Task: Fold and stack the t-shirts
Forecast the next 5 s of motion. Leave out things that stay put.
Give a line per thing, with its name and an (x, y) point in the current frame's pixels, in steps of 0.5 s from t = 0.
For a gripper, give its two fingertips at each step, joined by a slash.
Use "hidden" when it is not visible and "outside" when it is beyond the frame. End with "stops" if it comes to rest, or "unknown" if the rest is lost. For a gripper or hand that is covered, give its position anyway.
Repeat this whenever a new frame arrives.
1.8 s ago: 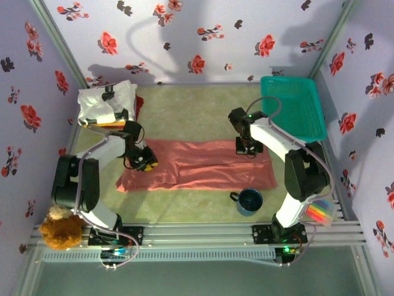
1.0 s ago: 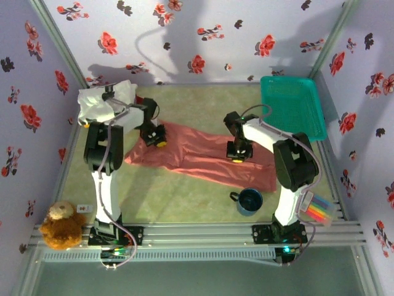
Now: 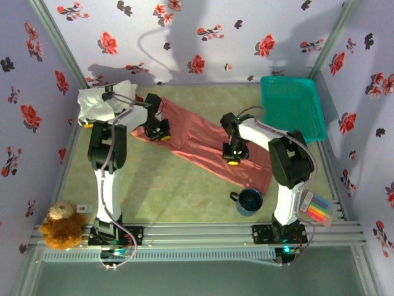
salmon pink t-shirt: (202, 145) (205, 141) (205, 141) (199, 143) (186, 148) (176, 153) (174, 154) stops
robot's left gripper: (168, 138)/(168, 138) (172, 125)/(172, 125) (168, 116)/(168, 116) (165, 115)/(165, 115) (151, 117)/(151, 117) (144, 137)/(144, 137) (140, 166)/(142, 164) (140, 207)/(147, 202) (141, 213)/(149, 208) (144, 214)/(151, 209) (147, 213)/(148, 212)
robot's right gripper: (232, 163)/(232, 163) (221, 164)/(222, 164) (204, 163)/(205, 163) (204, 170)/(205, 170) (182, 173)/(182, 173) (160, 180)/(160, 180) (167, 173)/(171, 173) (200, 205)/(208, 205) (195, 204)/(203, 204) (199, 205)/(209, 206) (200, 206)/(202, 206)

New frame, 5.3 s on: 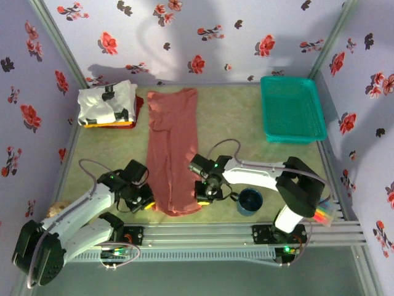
salmon pink t-shirt: (172, 152) (173, 136) (173, 128) stops
robot's left gripper: (152, 204)/(152, 204) (156, 158)/(156, 158) (150, 132)/(150, 131) (149, 129)/(150, 128) (146, 128)/(151, 122) (148, 129)/(155, 123) (148, 129)/(155, 124) (148, 131)/(155, 125) (148, 134)/(155, 129) (145, 136)/(153, 130) (142, 155)/(150, 149)
robot's right gripper: (202, 202)/(202, 202) (198, 150)/(198, 150) (199, 133)/(200, 133) (199, 129)/(199, 129) (203, 124)/(210, 127) (196, 122)/(203, 125) (194, 125)/(194, 125) (187, 118)/(187, 119) (193, 125)/(193, 125) (195, 124)/(203, 129) (196, 150)/(206, 155)

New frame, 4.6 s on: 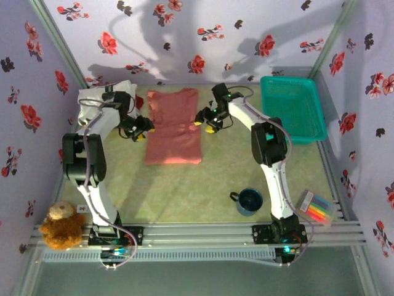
salmon pink t-shirt: (173, 128) (173, 128) (173, 128) (175, 133) (177, 142) (178, 151) (179, 148) (179, 141) (180, 138) (180, 133) (180, 131)
robot's left gripper: (145, 137)/(153, 131) (142, 158)/(149, 152) (142, 164)/(150, 159) (152, 161)/(153, 161) (156, 185)/(156, 185) (155, 199)/(155, 199) (154, 159)/(154, 159) (151, 132)/(151, 132) (152, 126)/(153, 126) (154, 122)/(155, 121) (147, 121)/(153, 114)
robot's right gripper: (196, 125)/(205, 130) (195, 154)/(205, 158) (195, 158)/(200, 160) (197, 159)/(197, 159) (205, 183)/(206, 183) (204, 192)/(205, 192) (202, 157)/(203, 157) (202, 137)/(202, 137) (199, 126)/(199, 126) (196, 115)/(198, 116) (197, 110)/(206, 117)

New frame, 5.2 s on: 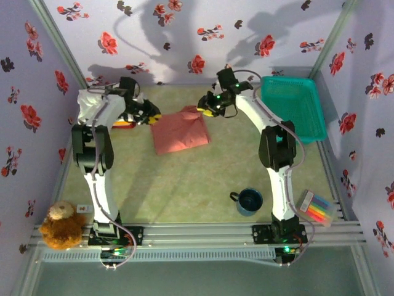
salmon pink t-shirt: (180, 131) (184, 141) (187, 152) (188, 159) (188, 159) (188, 159) (188, 159) (189, 159) (191, 158) (195, 158) (196, 158)
robot's left gripper: (157, 120)/(160, 117) (166, 140)/(166, 140) (172, 162)/(172, 162) (172, 137)/(174, 136) (183, 132)/(185, 131) (190, 125)/(191, 124) (206, 136)/(206, 136) (206, 143)/(207, 143) stops
robot's right gripper: (198, 110)/(203, 113) (196, 136)/(196, 137) (203, 166)/(208, 168) (210, 142)/(220, 142) (209, 149)/(217, 148) (211, 149)/(211, 149) (211, 148)/(211, 148) (214, 145)/(214, 145) (215, 138)/(215, 138) (213, 134)/(213, 134) (210, 132)/(210, 133)

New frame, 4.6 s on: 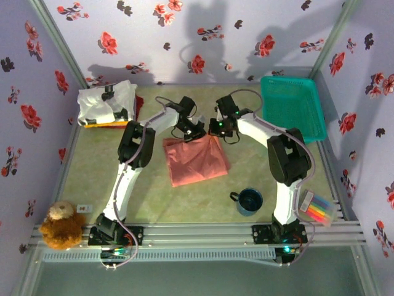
salmon pink t-shirt: (195, 158) (196, 158) (198, 158) (198, 158) (198, 158) (198, 158) (196, 156) (193, 154) (189, 152) stops
robot's left gripper: (207, 143)/(207, 143) (207, 143)/(207, 143) (198, 140)/(201, 138) (170, 138)/(179, 135) (168, 151)/(172, 150) (169, 149)/(173, 148) (170, 138)/(171, 138) (168, 132)/(168, 132) (161, 134)/(161, 134) (160, 133)/(161, 133) (152, 127)/(165, 126)
robot's right gripper: (212, 132)/(212, 132) (210, 133)/(210, 133) (210, 135)/(210, 135) (210, 135)/(210, 135) (210, 135)/(210, 135) (210, 135)/(211, 135) (211, 136)/(211, 136) (211, 136)/(211, 136) (211, 136)/(212, 136) (209, 136)/(213, 138) (207, 133)/(219, 138)

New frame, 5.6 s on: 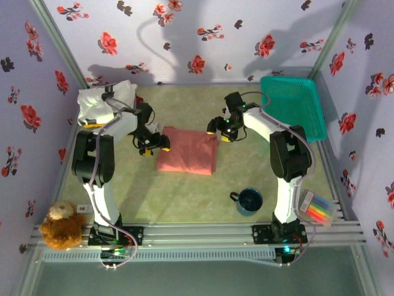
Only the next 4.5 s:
salmon pink t-shirt: (188, 151) (187, 151) (186, 150) (187, 150) (188, 150) (180, 139) (170, 122) (161, 110) (151, 96) (137, 78)
robot's left gripper: (153, 154)/(167, 150) (156, 151)/(169, 147) (155, 153)/(169, 149) (160, 155)/(174, 152) (171, 155)/(173, 155) (164, 138)/(164, 138) (154, 111)/(155, 112) (143, 91)/(144, 92) (137, 86)/(138, 87) (117, 75)/(118, 75)
robot's right gripper: (210, 133)/(222, 138) (204, 134)/(214, 141) (202, 125)/(211, 133) (211, 120)/(221, 128) (221, 120)/(231, 128) (231, 127)/(241, 135) (232, 131)/(242, 140) (233, 133)/(244, 141) (234, 137)/(244, 145) (234, 137)/(244, 145)

